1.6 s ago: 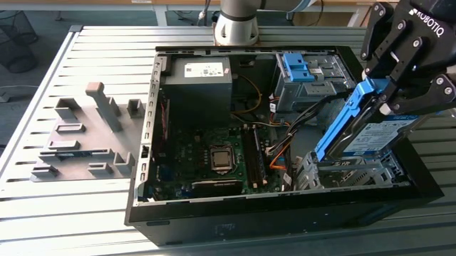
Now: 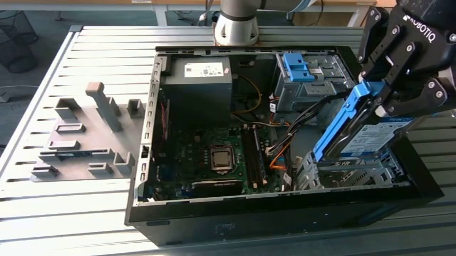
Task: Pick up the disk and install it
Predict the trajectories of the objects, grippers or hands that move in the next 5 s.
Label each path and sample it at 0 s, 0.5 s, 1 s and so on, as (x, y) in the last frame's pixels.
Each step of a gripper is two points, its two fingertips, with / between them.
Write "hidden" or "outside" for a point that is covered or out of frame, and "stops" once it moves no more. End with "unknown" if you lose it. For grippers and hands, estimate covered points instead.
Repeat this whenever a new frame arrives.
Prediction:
hard disk in blue caddy: (364, 126) (363, 127) (362, 128) (361, 129) (359, 132) (356, 135) (354, 137) (350, 143) (345, 150) (341, 157) (337, 164)
gripper: (360, 101)/(369, 118) (359, 102)/(368, 119) (358, 104)/(367, 120) (357, 106)/(366, 122) (356, 108)/(364, 124) (355, 111)/(363, 127) (353, 114)/(360, 131) (351, 117)/(359, 134) (351, 117)/(358, 134) (351, 117)/(359, 134) (348, 118)/(357, 138)

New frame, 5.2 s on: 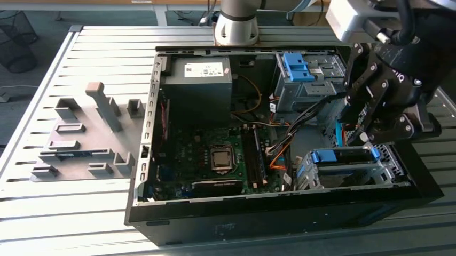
gripper: (347, 119)/(356, 140) (345, 126)/(352, 142) (345, 136)/(345, 138) (342, 140)/(343, 141) (340, 144)/(340, 144) (339, 145)/(339, 145) (339, 145)/(339, 145) (339, 145)/(339, 145) (344, 145)/(344, 145) (356, 144)/(356, 144) (369, 143)/(369, 143)

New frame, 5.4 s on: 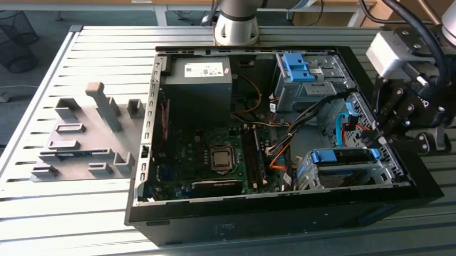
gripper: (373, 142)/(373, 143) (371, 137)/(371, 137) (370, 134)/(370, 134) (370, 134)/(370, 134) (370, 134)/(370, 134) (370, 133)/(370, 133) (370, 131)/(370, 132) (369, 130)/(371, 134) (368, 130)/(370, 134) (367, 128)/(372, 136) (366, 126)/(373, 138)

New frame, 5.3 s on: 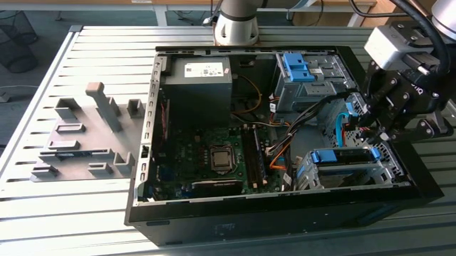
gripper: (365, 126)/(373, 138) (364, 124)/(373, 139) (361, 121)/(370, 136) (359, 118)/(368, 132) (361, 121)/(370, 135) (361, 121)/(370, 135) (360, 122)/(370, 136) (360, 122)/(370, 136) (360, 122)/(370, 136) (361, 124)/(368, 135) (362, 127)/(366, 133)

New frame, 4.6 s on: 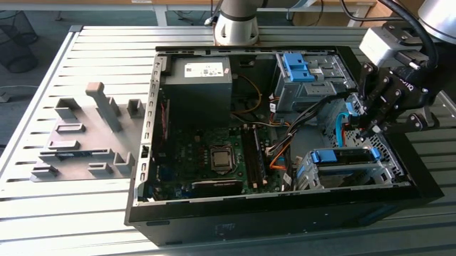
black SATA power connector with colored wires: (362, 128) (361, 129) (360, 130) (359, 131) (357, 133) (357, 133) (359, 136) (359, 140) stops
gripper: (361, 124)/(368, 135) (362, 127)/(366, 132) (363, 129)/(365, 132) (362, 133)/(364, 136) (361, 133)/(363, 137) (360, 134)/(362, 137) (361, 134)/(363, 138) (361, 140)/(363, 143) stops

